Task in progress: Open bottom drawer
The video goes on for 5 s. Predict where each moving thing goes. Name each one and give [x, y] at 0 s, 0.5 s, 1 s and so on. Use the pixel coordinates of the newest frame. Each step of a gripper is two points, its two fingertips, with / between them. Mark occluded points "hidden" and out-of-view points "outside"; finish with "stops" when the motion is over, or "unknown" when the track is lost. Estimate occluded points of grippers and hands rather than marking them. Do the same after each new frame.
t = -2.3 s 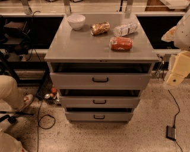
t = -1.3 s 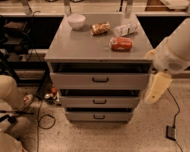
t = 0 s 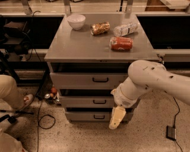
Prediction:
white gripper with yellow fingers: [111, 93]/[112, 128] [118, 98]/[119, 132] [125, 105]/[126, 137] [130, 113]/[130, 142] [128, 116]/[129, 144] [125, 117]/[127, 144] [120, 117]/[123, 143] [117, 116]/[119, 141] [117, 115]/[120, 140] [115, 114]/[119, 138] [113, 112]/[118, 136]

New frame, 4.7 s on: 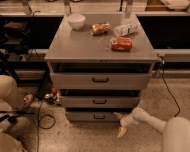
white gripper with yellow fingers: [114, 113]/[118, 137] [113, 112]/[118, 136] [112, 110]/[116, 134] [112, 109]/[115, 132] [113, 108]/[114, 131] [116, 108]/[115, 129] [117, 110]/[115, 126] [117, 111]/[116, 122] [118, 113]/[117, 119] stops

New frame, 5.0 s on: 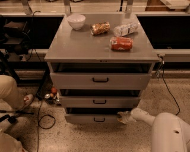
grey bottom drawer with black handle: [99, 116] [99, 116] [99, 116] [99, 116] [99, 116] [99, 116] [99, 116] [99, 117] [99, 118] stops
white gripper with yellow fingers: [118, 113]/[117, 119] [118, 113]/[117, 119] [118, 113]/[117, 119] [118, 112]/[118, 122] [120, 108]/[120, 132] [117, 109]/[118, 132] [115, 111]/[115, 129] [117, 115]/[117, 127] [118, 119]/[119, 124] [119, 120]/[119, 126] [121, 122]/[120, 127]

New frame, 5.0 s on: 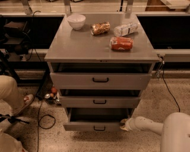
grey bottom drawer with black handle: [99, 120] [99, 121] [99, 121] [99, 122] [99, 123] [99, 125] [99, 126] stops
white gripper with yellow fingers: [121, 122]/[120, 127] [121, 123]/[121, 129] [122, 124]/[121, 130] [123, 126]/[122, 132] [123, 128]/[123, 134] [125, 131]/[124, 138] [125, 132]/[124, 139] [125, 133]/[124, 140] [125, 134]/[124, 141] stops

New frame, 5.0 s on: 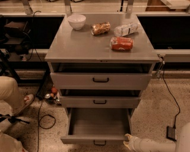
white gripper with yellow fingers: [125, 135]/[123, 142] [125, 135]/[123, 142] [125, 135]/[123, 142] [126, 135]/[124, 144] [129, 133]/[125, 151] [124, 131]/[122, 151] [119, 128]/[119, 151] [115, 129]/[116, 150] [113, 133]/[113, 145] [115, 134]/[115, 143] [115, 134]/[116, 142]

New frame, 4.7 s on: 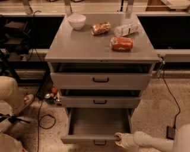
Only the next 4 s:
white gripper with yellow fingers: [115, 134]/[115, 142] [116, 134]/[116, 142] [116, 134]/[116, 142] [116, 134]/[116, 142] [116, 134]/[116, 142] [116, 134]/[116, 142] [116, 134]/[116, 147] [118, 132]/[119, 151] [124, 129]/[126, 151]

